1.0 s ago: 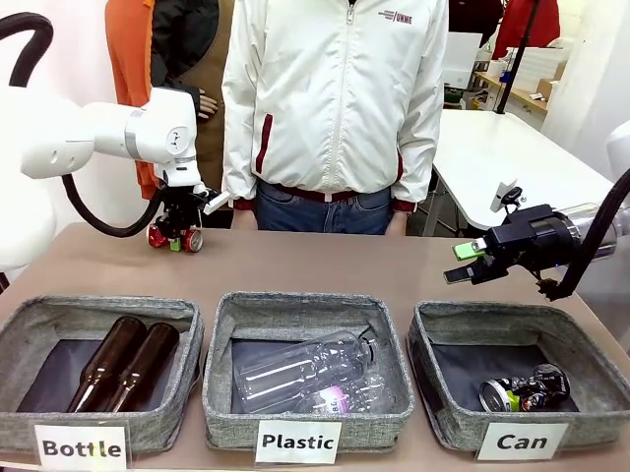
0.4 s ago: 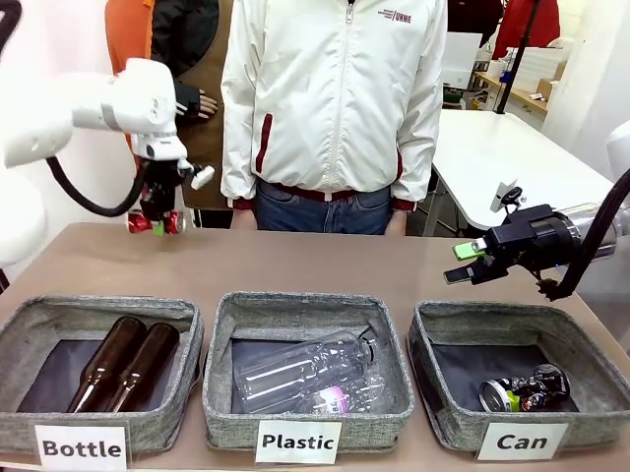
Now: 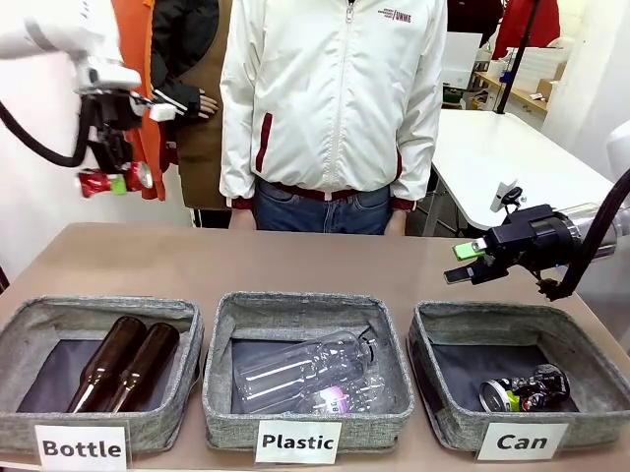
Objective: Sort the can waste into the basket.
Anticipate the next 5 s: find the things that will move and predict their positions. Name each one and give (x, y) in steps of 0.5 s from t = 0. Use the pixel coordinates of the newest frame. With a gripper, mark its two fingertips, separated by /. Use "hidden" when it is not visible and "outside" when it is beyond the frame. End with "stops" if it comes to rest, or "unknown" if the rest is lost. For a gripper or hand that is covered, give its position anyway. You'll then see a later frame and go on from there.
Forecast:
crushed red can: (114, 180) (86, 201) (58, 222) (47, 227) (78, 228) (191, 233) (406, 254) (489, 286) (526, 311) (518, 340) (518, 362)
robot's left gripper: (123, 196)/(129, 194) (64, 208)/(72, 204) (63, 259)/(70, 250) (62, 239)/(68, 232) (70, 241)/(76, 234) (220, 251)/(226, 243) (435, 267)/(432, 257) (549, 299)/(542, 287) (536, 325)/(534, 313) (537, 341)/(535, 304) (544, 340)/(541, 305)
robot's right gripper: (446, 278)/(454, 253) (446, 278)/(455, 253) (446, 278)/(455, 253) (446, 278)/(455, 253) (449, 277)/(458, 252) (536, 266)/(544, 236) outside outside outside stops

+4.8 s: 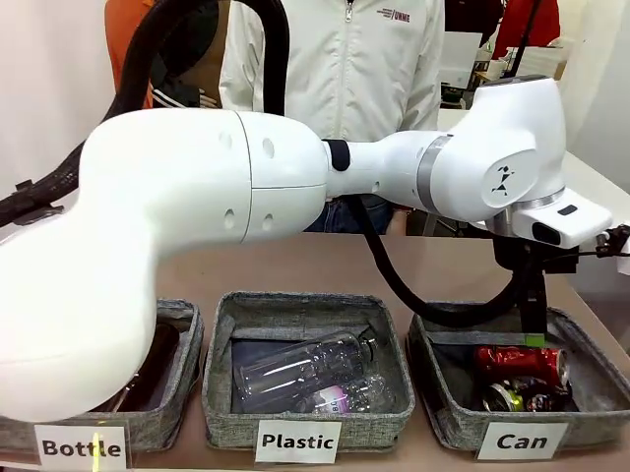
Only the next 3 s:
crushed red can: (522, 364) (511, 360) (501, 356) (490, 352) stops
robot's left gripper: (543, 340)/(541, 312) (534, 333)/(530, 295) (472, 254)/(461, 233) (302, 181)/(295, 179) (124, 196)/(131, 211) (91, 208)/(109, 228) (97, 204)/(113, 223)
robot's right gripper: outside outside (571, 265)/(574, 232) (474, 248)/(474, 205) (430, 239)/(429, 191) (430, 228)/(431, 180) (429, 230)/(431, 181)

